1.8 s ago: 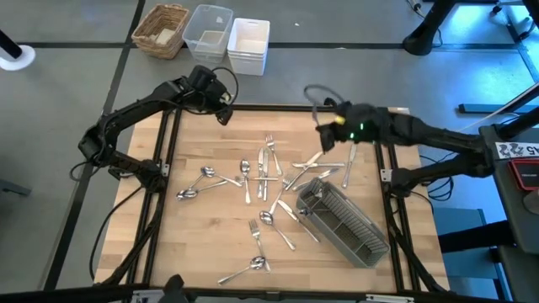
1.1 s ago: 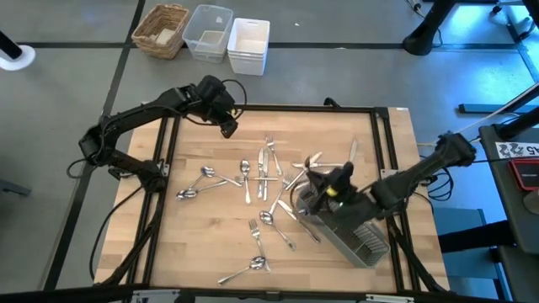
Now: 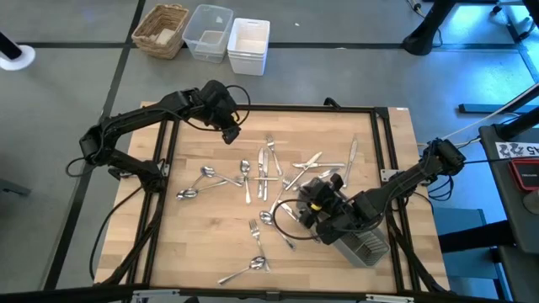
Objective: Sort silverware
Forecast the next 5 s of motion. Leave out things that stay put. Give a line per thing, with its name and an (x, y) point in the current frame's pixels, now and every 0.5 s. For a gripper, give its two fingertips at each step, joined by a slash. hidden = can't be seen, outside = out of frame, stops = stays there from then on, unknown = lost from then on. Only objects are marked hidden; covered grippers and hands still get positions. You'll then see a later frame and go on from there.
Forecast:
robot's left gripper: (238, 126)/(240, 129) (240, 149)/(241, 153) (240, 197)/(238, 201) (231, 228)/(230, 234) (251, 264)/(251, 269) (244, 266)/(245, 275) (244, 265)/(245, 273) (247, 265)/(248, 272) (248, 263)/(249, 271) (246, 267)/(246, 274) (245, 261)/(246, 268)
robot's right gripper: (301, 190)/(304, 187) (302, 190)/(306, 185) (299, 185)/(303, 178) (298, 158)/(302, 151) (297, 161)/(299, 153) (300, 190)/(300, 181) stops

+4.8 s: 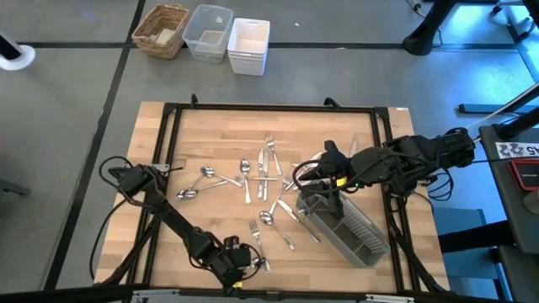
silver spoon: (243, 270) (242, 268) (246, 263) (275, 234) (315, 200) (335, 202) (339, 207) (340, 212) (338, 221) (336, 226) (335, 229)
robot's left gripper: (246, 266)/(246, 273) (244, 259)/(244, 262) (244, 259)/(244, 260) (276, 238)/(276, 238) (323, 192)/(323, 193) (344, 202)/(344, 203) (342, 201)/(344, 209) (342, 186)/(344, 195) (340, 207)/(339, 215) (332, 222)/(329, 229) (332, 227)/(328, 234)
robot's right gripper: (299, 187)/(300, 179) (299, 187)/(300, 179) (312, 179)/(311, 170) (343, 151)/(344, 143) (355, 137)/(358, 129) (371, 128)/(373, 120) (377, 128)/(379, 120) (375, 135)/(378, 128) (373, 145)/(376, 138) (371, 151)/(373, 144) (364, 154)/(366, 147)

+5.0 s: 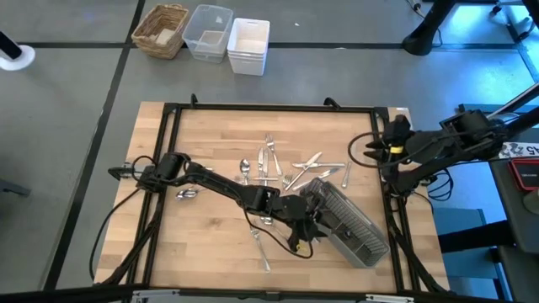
robot's left gripper: (332, 227)/(328, 234) (332, 228)/(328, 234) (337, 223)/(334, 231) (293, 188)/(290, 196) (269, 177)/(267, 184) stops
robot's right gripper: (364, 154)/(366, 147) (358, 157)/(360, 150) (352, 163)/(354, 157) (333, 213)/(336, 208) (324, 243)/(330, 240) (326, 233)/(332, 230) (326, 232)/(332, 229) (329, 233)/(335, 230) (331, 230)/(332, 229) stops

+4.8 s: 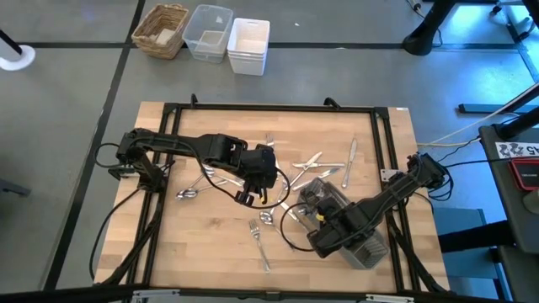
robot's left gripper: (269, 178)/(266, 185) (269, 179)/(266, 186) (286, 205)/(282, 213) (304, 229)/(302, 237) (290, 217)/(288, 225) (270, 204)/(267, 212) (275, 200)/(273, 207) (308, 214)/(306, 223) (328, 221)/(325, 234) (334, 221)/(332, 234) (335, 222)/(333, 232)

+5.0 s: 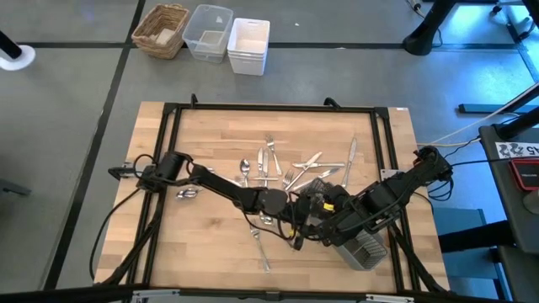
silver spoon: hidden hidden hidden hidden hidden (334, 194) (330, 183) (325, 173) (323, 181) (325, 178) (319, 192)
robot's left gripper: (335, 222)/(333, 232) (340, 225)/(339, 232) (339, 229)/(339, 230) (341, 224)/(341, 225) (343, 193)/(343, 194) (329, 170)/(329, 170) (318, 153)/(318, 153) (319, 152)/(319, 152) (316, 160)/(316, 160) (318, 164)/(317, 165) (309, 179)/(301, 182)
robot's right gripper: (334, 223)/(334, 223) (334, 224)/(334, 223) (334, 225)/(334, 224) (336, 216)/(336, 216) (345, 200)/(345, 200) (354, 197)/(354, 197) (348, 208)/(350, 203) (338, 212)/(342, 199) (334, 215)/(338, 202) (334, 208)/(334, 207) (338, 223)/(338, 222)

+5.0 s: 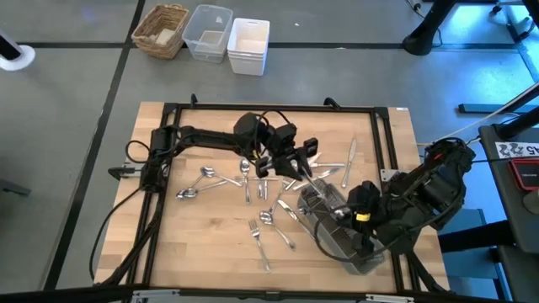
silver spoon: (319, 192) (334, 215) (335, 225) hidden hidden hidden hidden hidden (341, 226) stops
robot's left gripper: (309, 179)/(301, 182) (299, 169)/(290, 170) (298, 178)/(289, 180) (297, 186)/(288, 187) (296, 191)/(286, 192) (296, 192)/(286, 193) (296, 192)/(286, 193) (293, 177)/(284, 178) (294, 132)/(291, 132) (296, 123)/(296, 123) (275, 152)/(275, 152)
robot's right gripper: (338, 223)/(338, 222) (360, 248)/(360, 247) (364, 257)/(365, 256) (355, 246)/(356, 245) (343, 237)/(344, 237) (348, 243)/(349, 242) (346, 243)/(351, 240) (346, 231)/(348, 227) (359, 177)/(359, 174) (390, 126)/(391, 123) (395, 123)/(396, 119)

